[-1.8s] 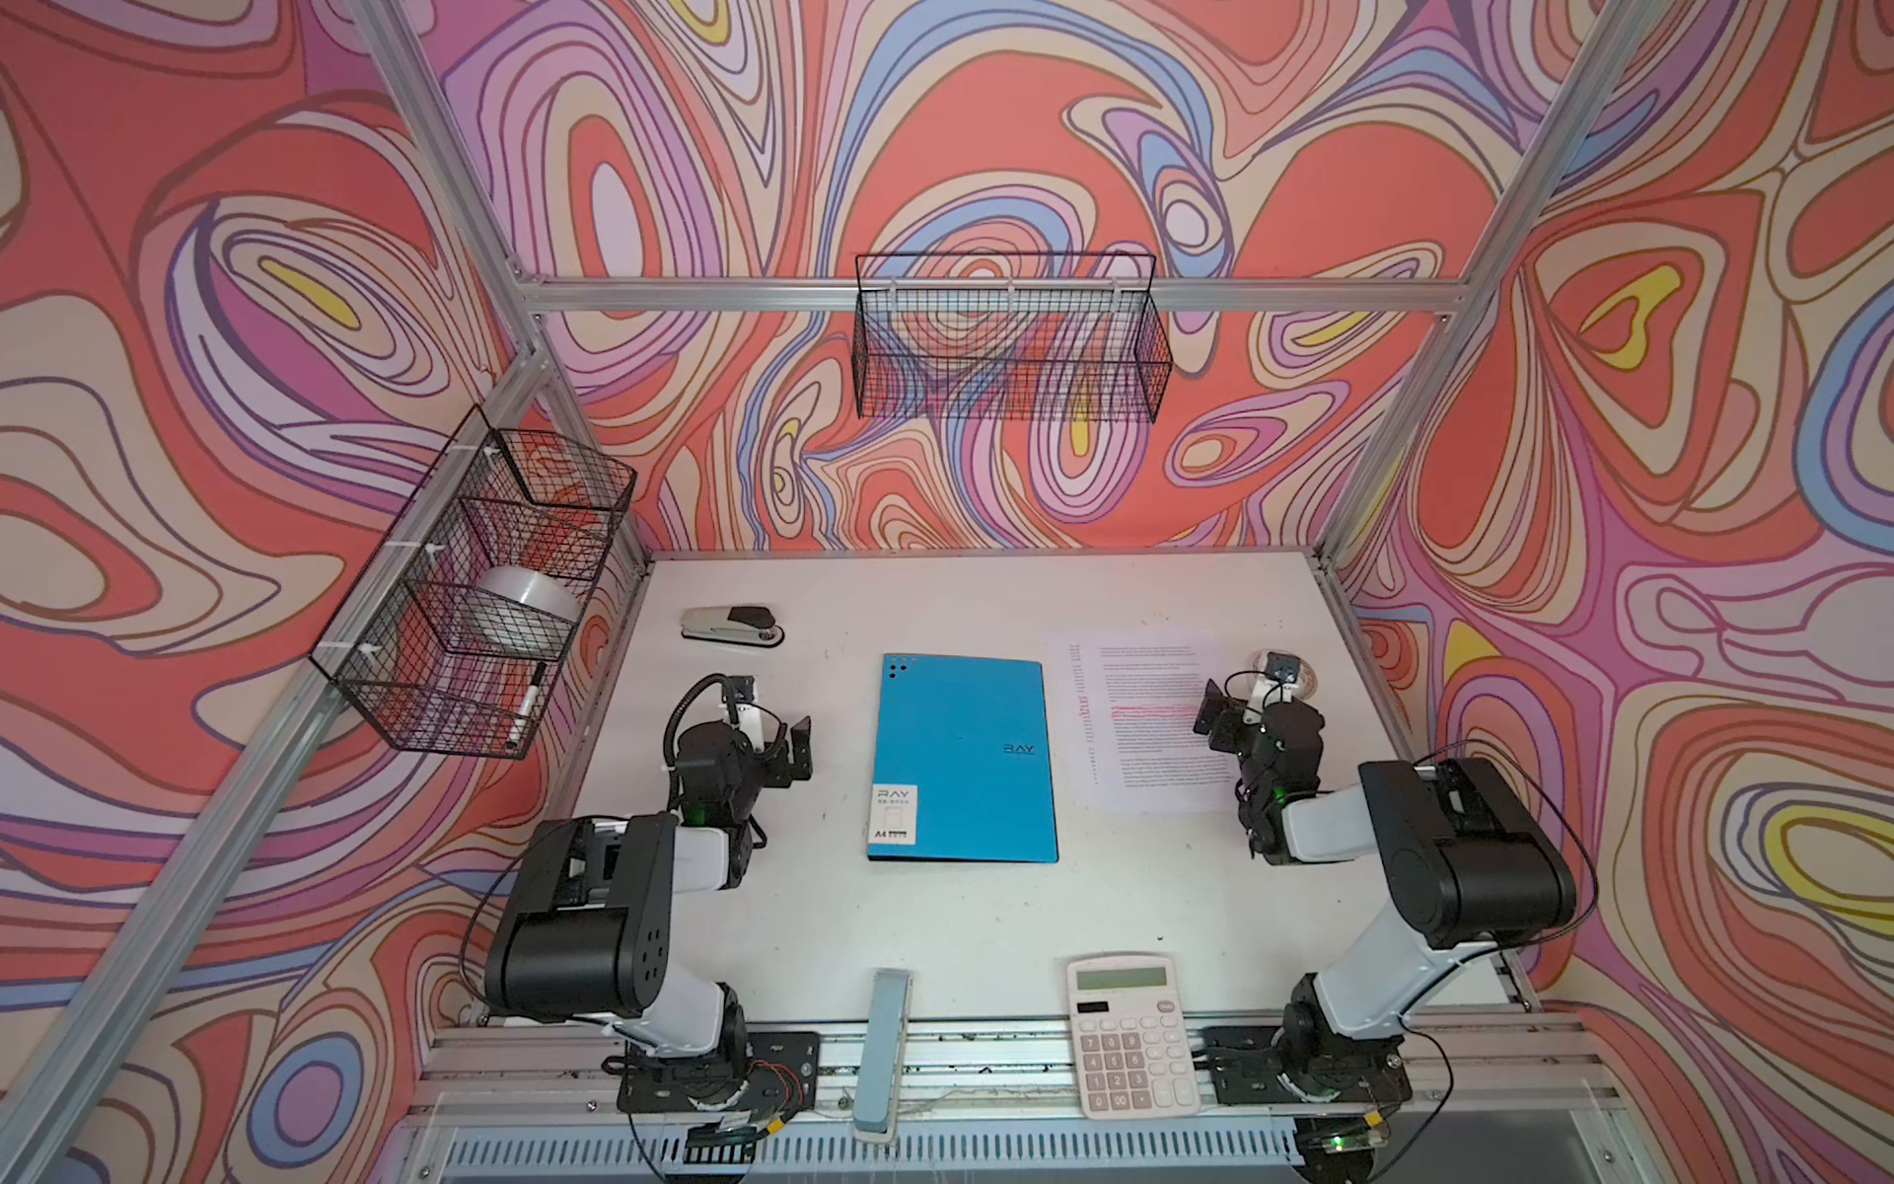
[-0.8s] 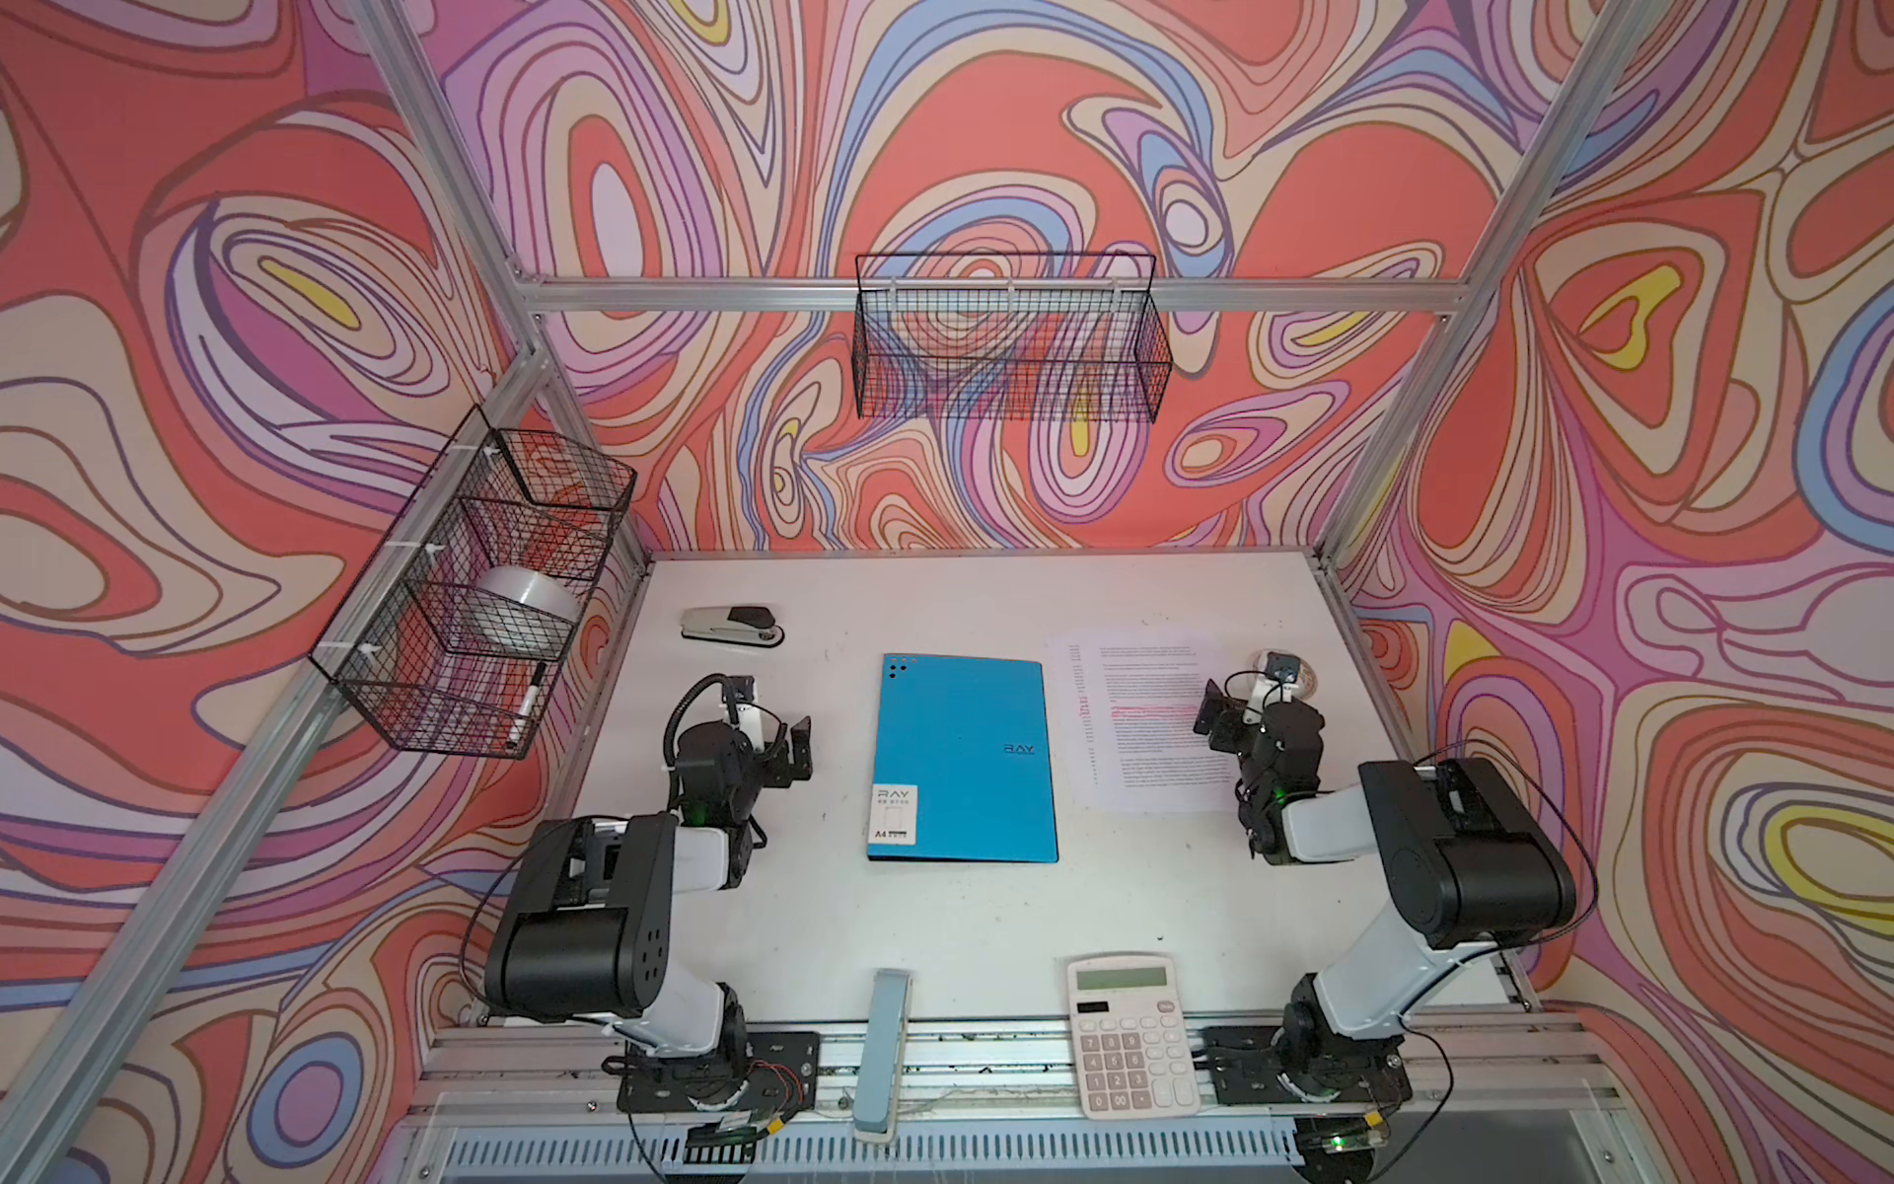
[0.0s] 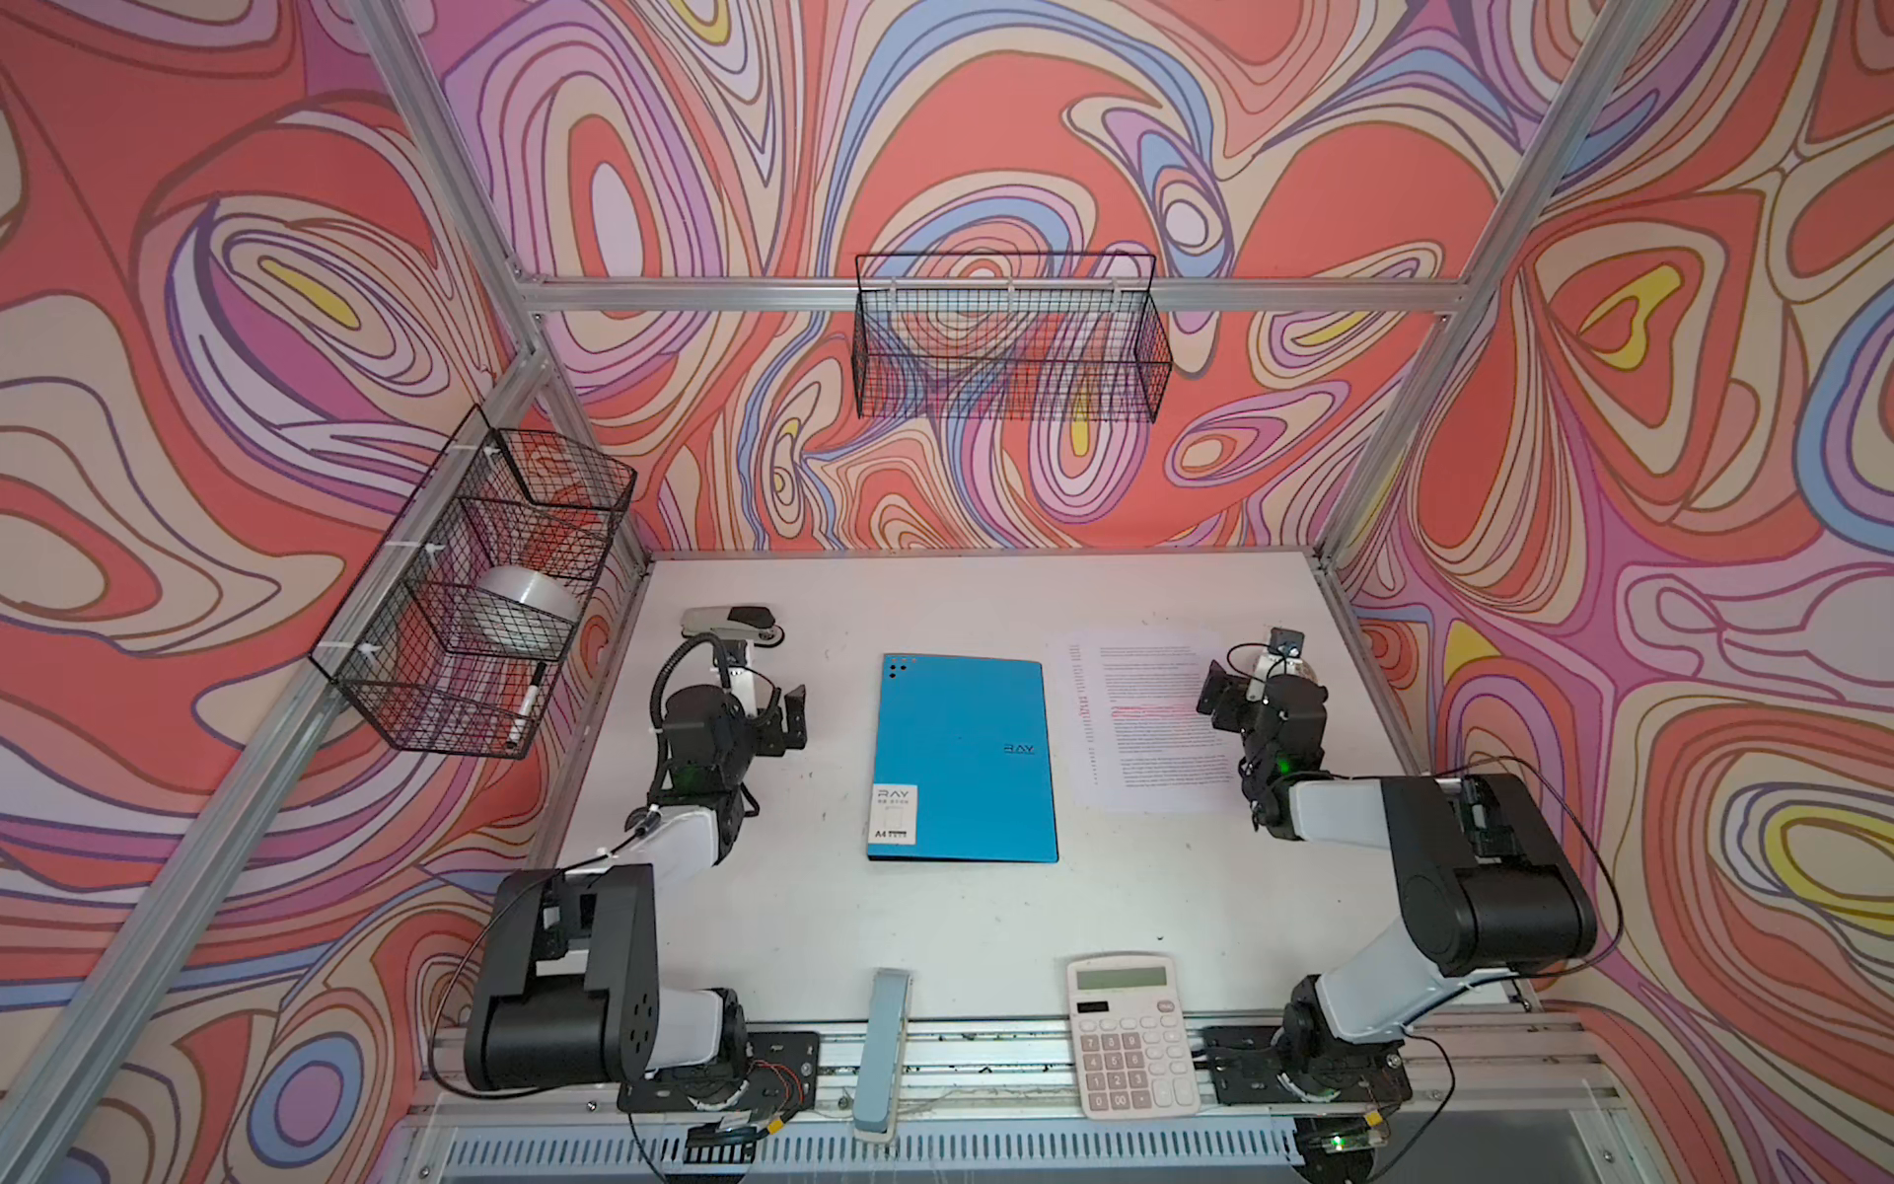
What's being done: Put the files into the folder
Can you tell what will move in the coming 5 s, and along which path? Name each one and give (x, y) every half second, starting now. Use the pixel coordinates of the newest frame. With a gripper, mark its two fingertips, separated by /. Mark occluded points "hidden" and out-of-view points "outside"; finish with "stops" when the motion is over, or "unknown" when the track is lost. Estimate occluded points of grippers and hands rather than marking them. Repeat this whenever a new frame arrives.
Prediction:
robot's left gripper: (728, 688)/(800, 691) (792, 651)/(858, 692) (880, 797)/(895, 880) (897, 797)/(904, 876) (908, 785)/(916, 860) (909, 765)/(921, 836) (906, 759)/(920, 828) (904, 758)/(920, 826) (904, 758)/(920, 826) (903, 758)/(921, 827) (892, 730)/(920, 803)
robot's right gripper: (1213, 665)/(1283, 678) (1239, 600)/(1307, 628) (1199, 688)/(1261, 720) (1177, 703)/(1231, 736) (1169, 706)/(1220, 740) (1152, 708)/(1196, 742) (1101, 745)/(1139, 774) (1054, 775)/(1091, 800) (1023, 777)/(1059, 799) (1011, 761)/(1042, 786) (1007, 749)/(1034, 777)

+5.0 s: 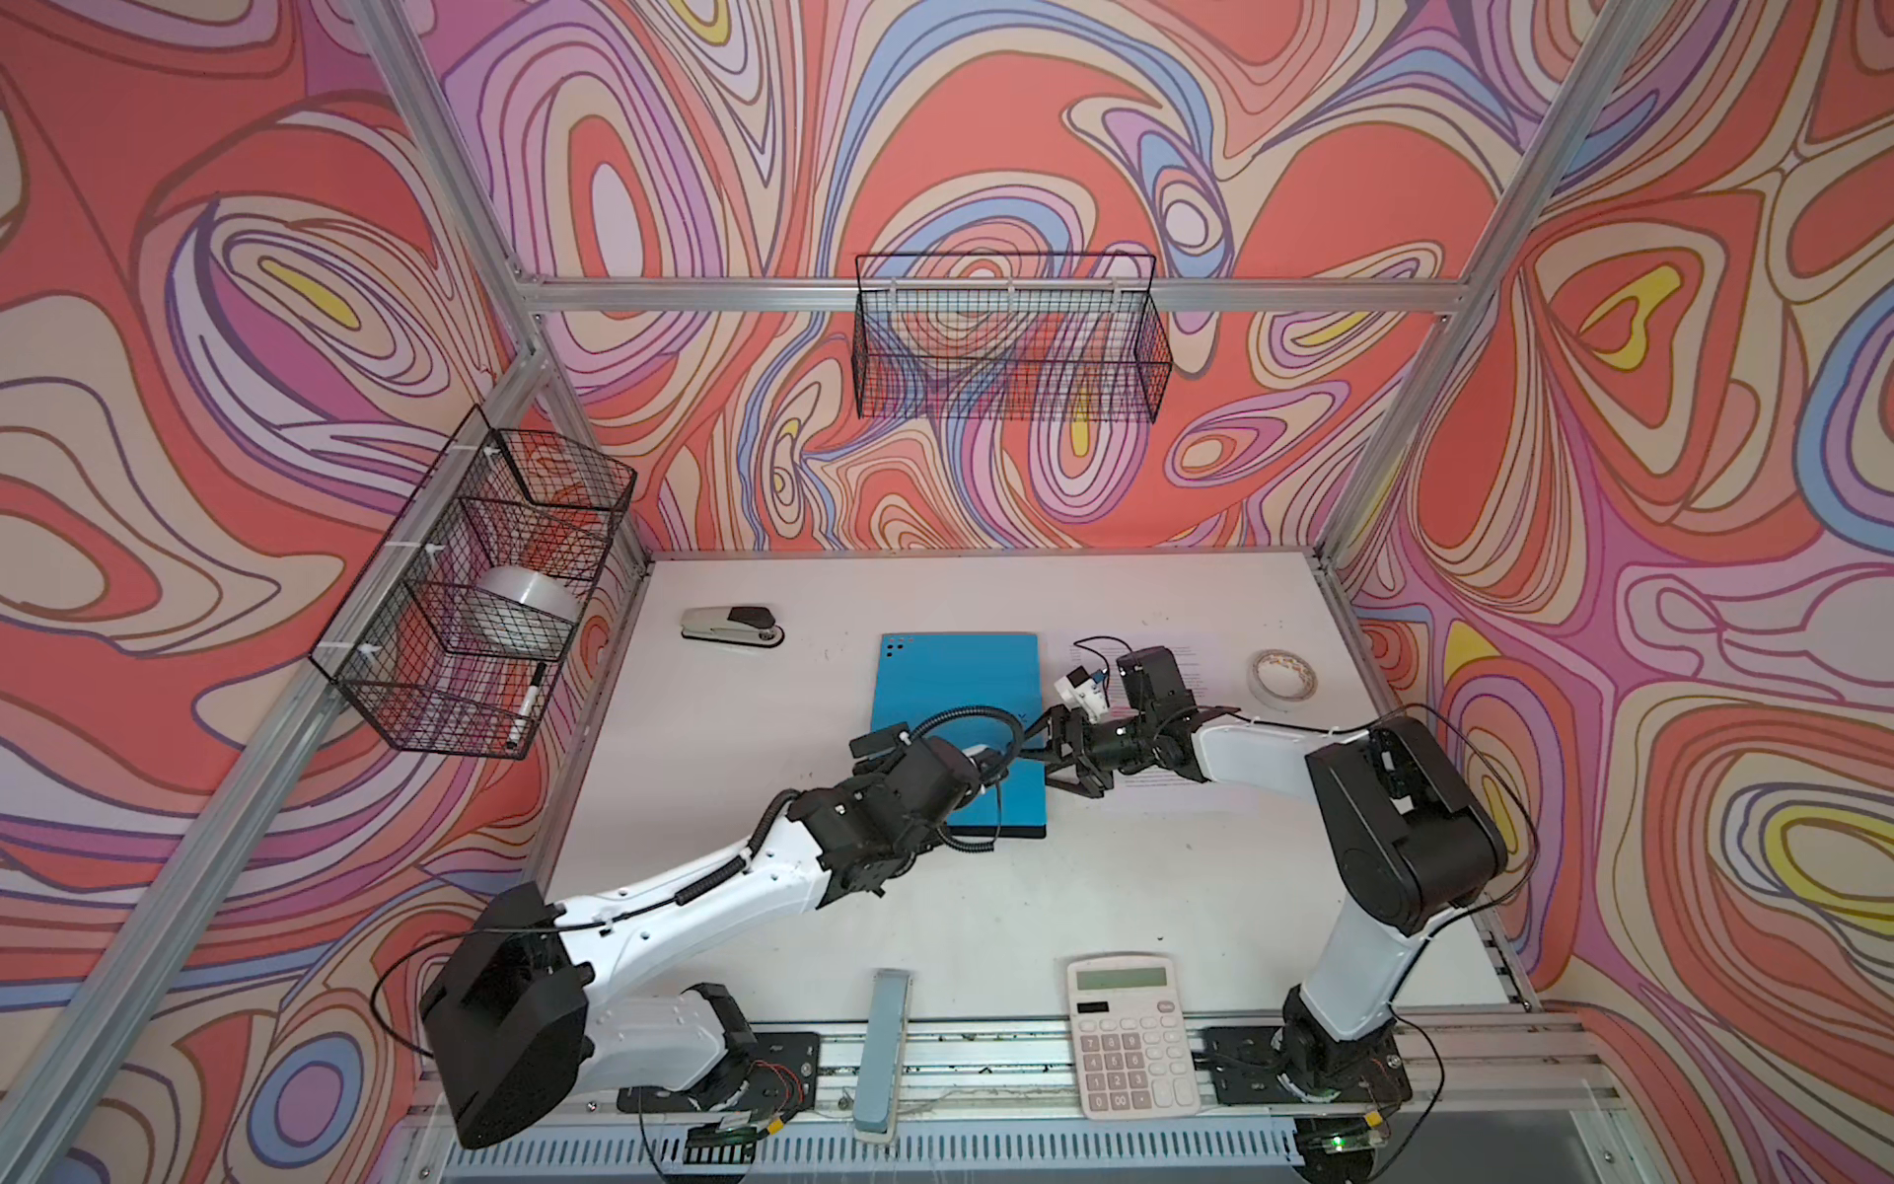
blue folder with black interior: (959, 731) (947, 726) (937, 723) (932, 725) (929, 728) (928, 728) (925, 728) (916, 725) (909, 724) (910, 734) (911, 744)
robot's left gripper: (892, 730)/(920, 803) (816, 649)/(883, 703) (838, 609)/(913, 634) (831, 608)/(902, 605) (837, 605)/(907, 600) (822, 614)/(890, 611) (813, 618)/(865, 620) (805, 630)/(841, 632) (785, 661)/(809, 662) (791, 685)/(794, 685) (800, 717)/(802, 716)
robot's right gripper: (1007, 749)/(1034, 777) (993, 723)/(1017, 748) (940, 692)/(965, 710) (884, 694)/(910, 710) (854, 673)/(876, 689) (841, 676)/(862, 693) (840, 677)/(861, 694) (845, 685)/(868, 700) (895, 719)/(939, 724) (905, 739)/(943, 743) (899, 743)/(929, 746)

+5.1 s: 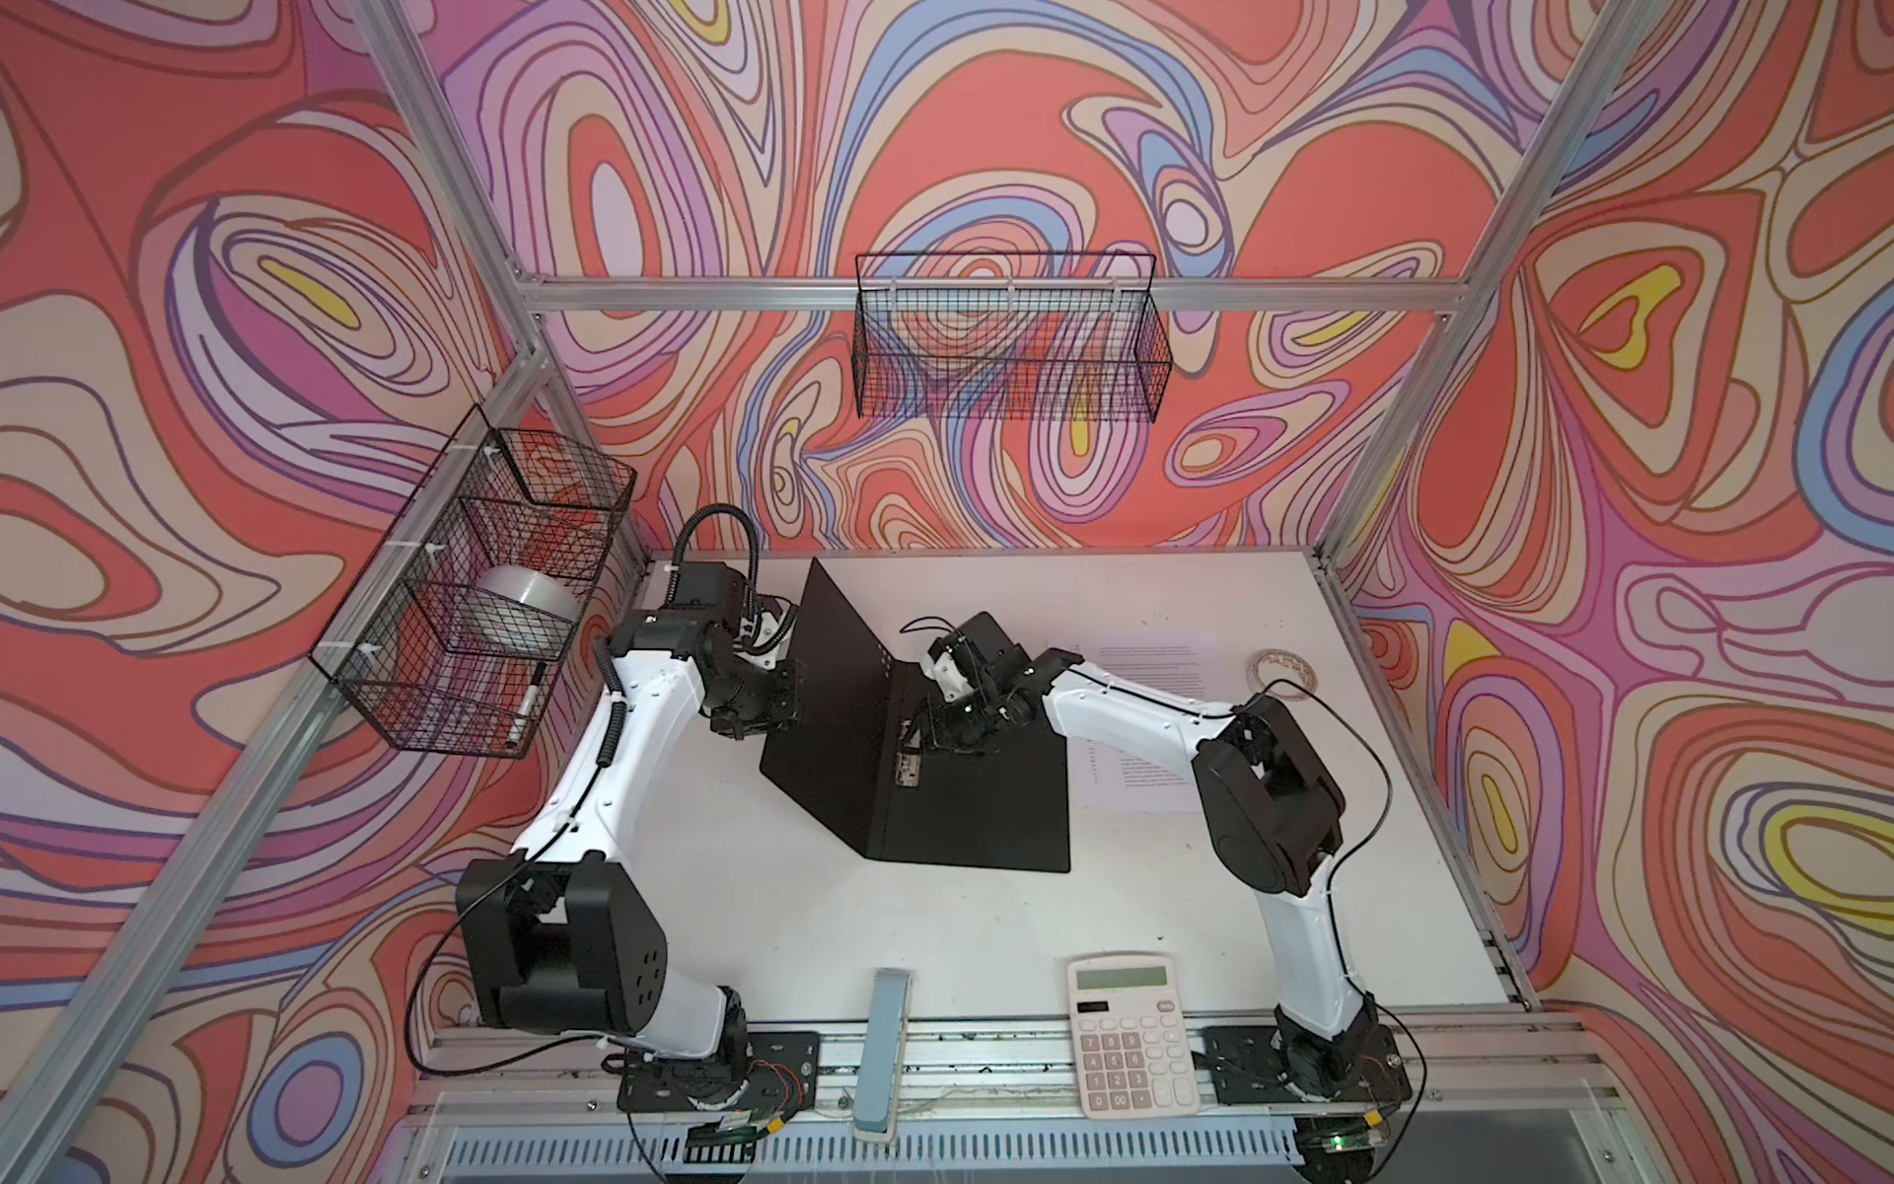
robot's right gripper: (902, 748)/(927, 750) (901, 755)/(916, 758) (892, 777)/(902, 779) (893, 788)/(900, 789) (894, 786)/(902, 788) (891, 784)/(899, 785) stops

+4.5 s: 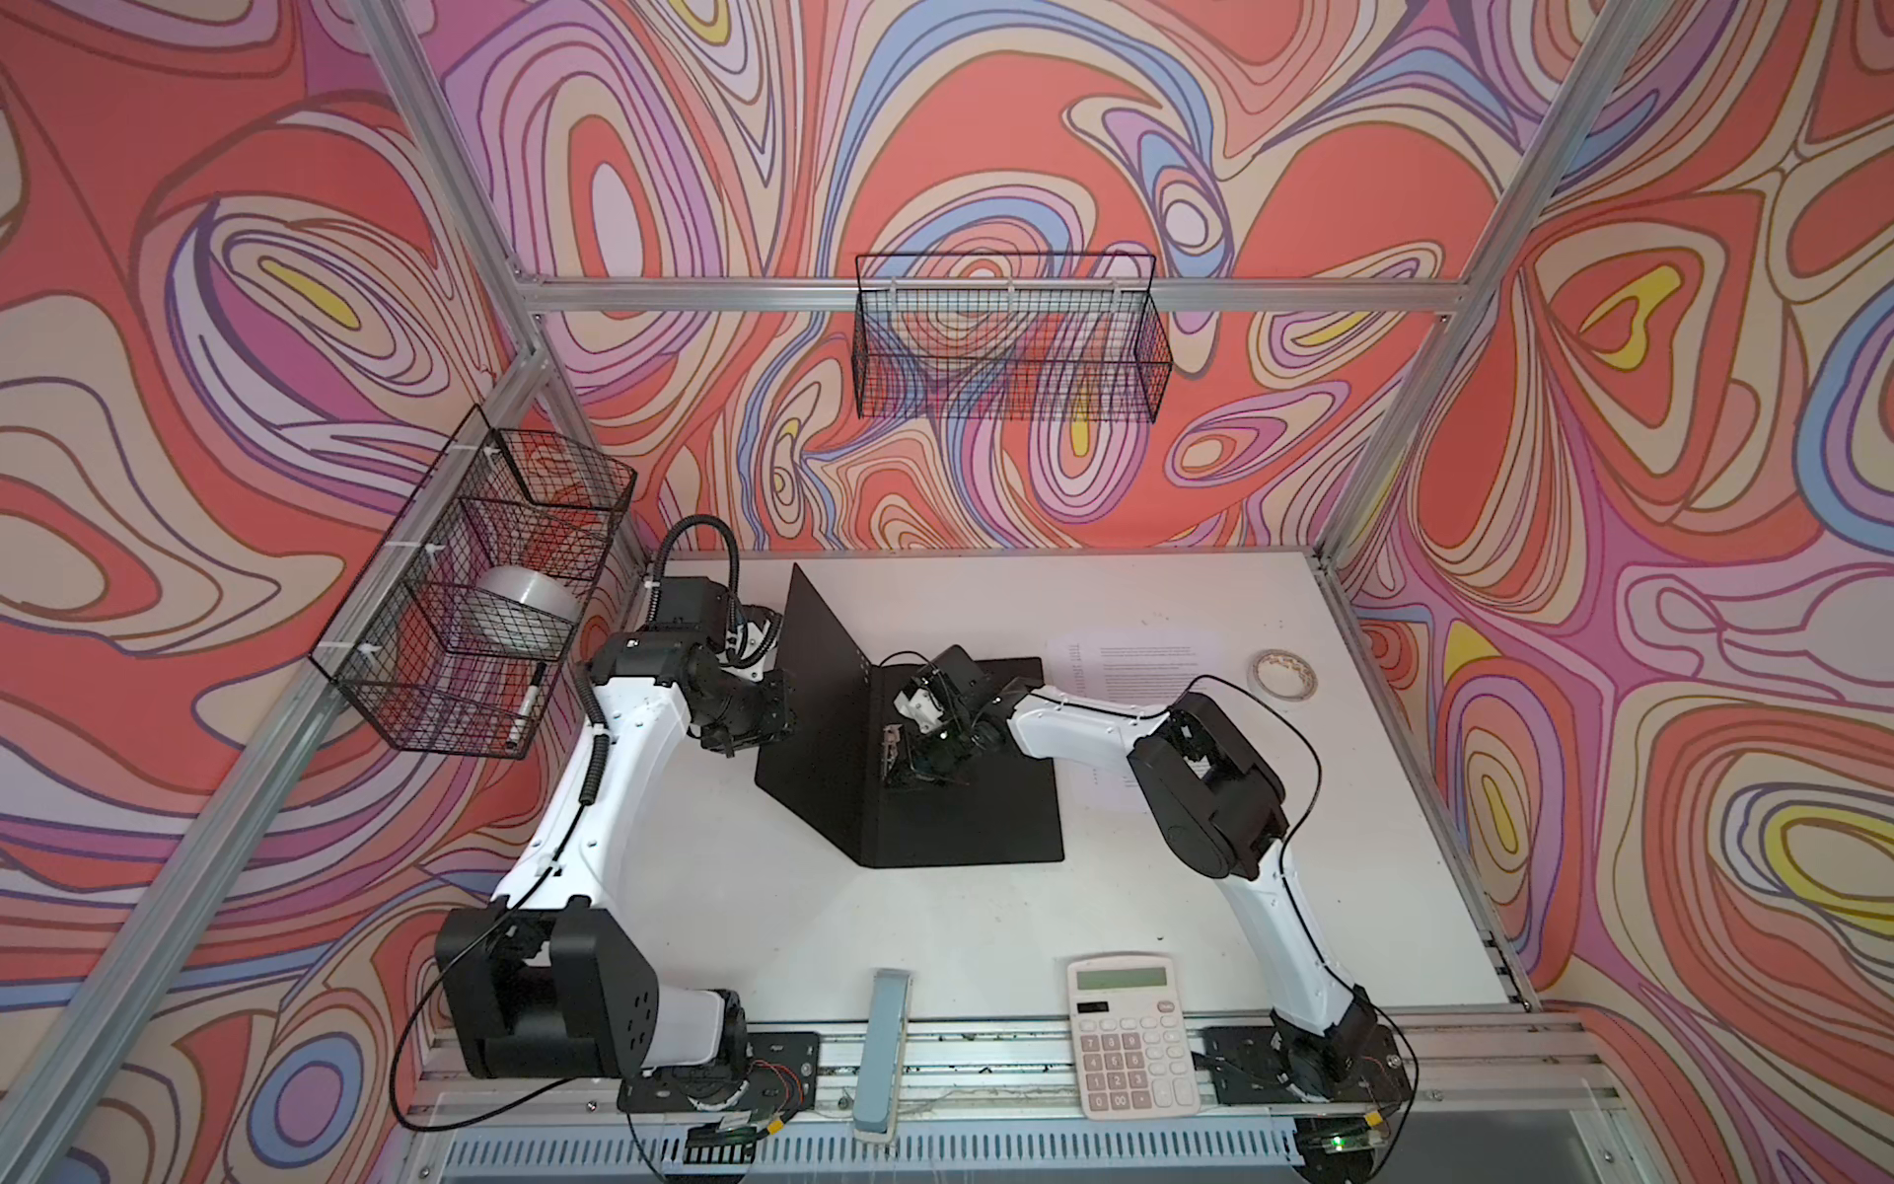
robot's right gripper: (886, 786)/(887, 786) (886, 787)/(887, 787) (888, 787)/(888, 787) (888, 787)/(889, 787) (889, 787)/(889, 787) (891, 786)/(891, 786) (893, 784)/(894, 784) (894, 776)/(894, 776) (891, 760)/(891, 760) (883, 746)/(890, 746) (877, 717)/(898, 716)

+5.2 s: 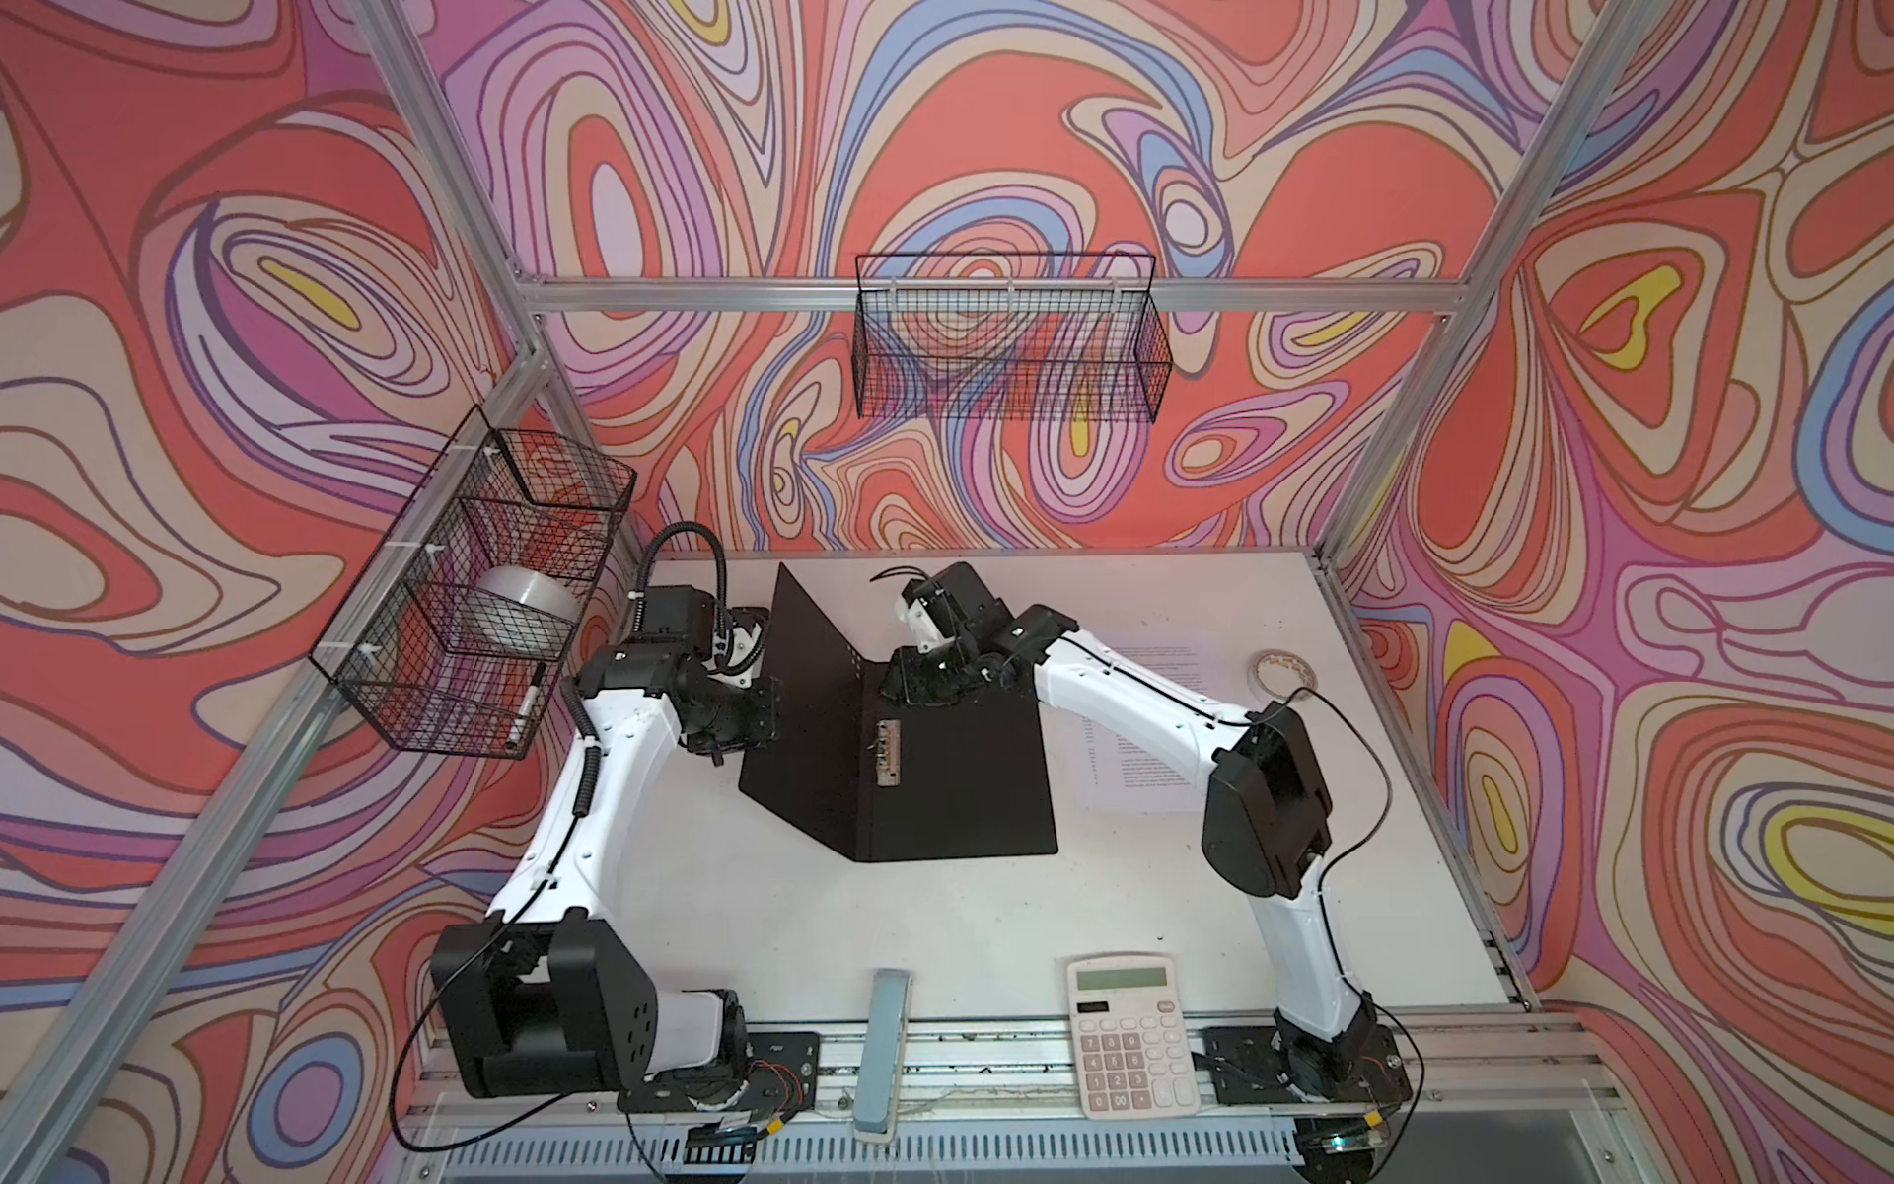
robot's left gripper: (778, 729)/(781, 729) (768, 743)/(770, 742) (753, 749)/(768, 747) (726, 765)/(756, 761) (699, 777)/(754, 768) (685, 781)/(752, 769) (676, 777)/(750, 765) (726, 750)/(790, 746) (854, 763)/(875, 768) (882, 782)/(906, 788) (885, 767)/(911, 773)
robot's right gripper: (880, 693)/(901, 692) (944, 742)/(963, 740) (956, 765)/(975, 763) (957, 774)/(976, 772) (955, 779)/(974, 778) (953, 779)/(972, 777) (953, 779)/(972, 777) (944, 786)/(963, 785) (955, 766)/(971, 766) stops

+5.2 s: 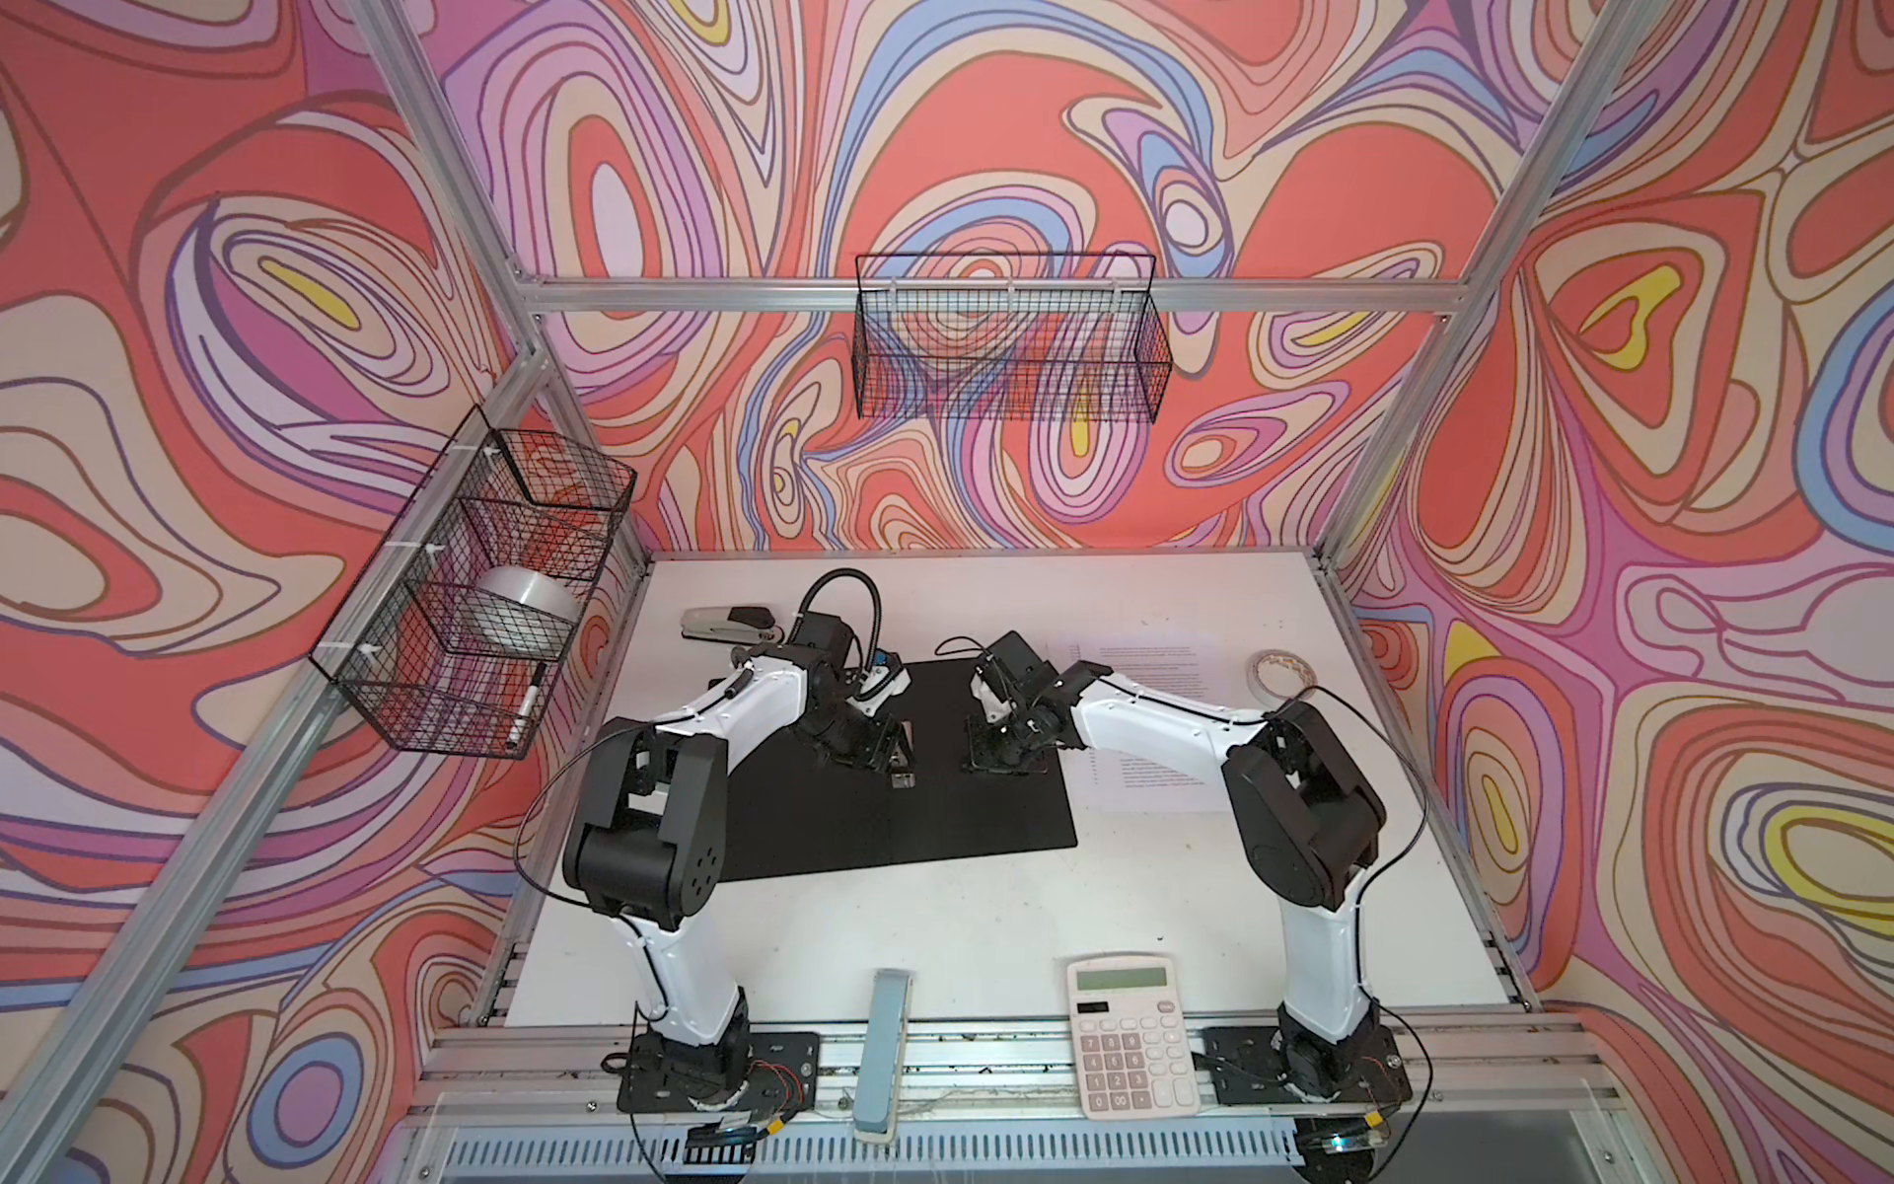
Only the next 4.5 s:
robot's left gripper: (885, 763)/(912, 768) (886, 747)/(916, 749) (848, 715)/(884, 731) (857, 740)/(890, 770) (850, 717)/(883, 749) (846, 710)/(879, 742) (848, 699)/(883, 729) (841, 685)/(878, 714) (835, 662)/(881, 693) (877, 674)/(926, 701)
robot's right gripper: (963, 768)/(978, 769) (961, 767)/(977, 768) (959, 765)/(974, 767) (959, 768)/(974, 769) (958, 767)/(974, 768) (959, 768)/(974, 770) (959, 769)/(974, 770) (959, 769)/(979, 770) (987, 733)/(1016, 735) (1130, 714)/(1168, 725)

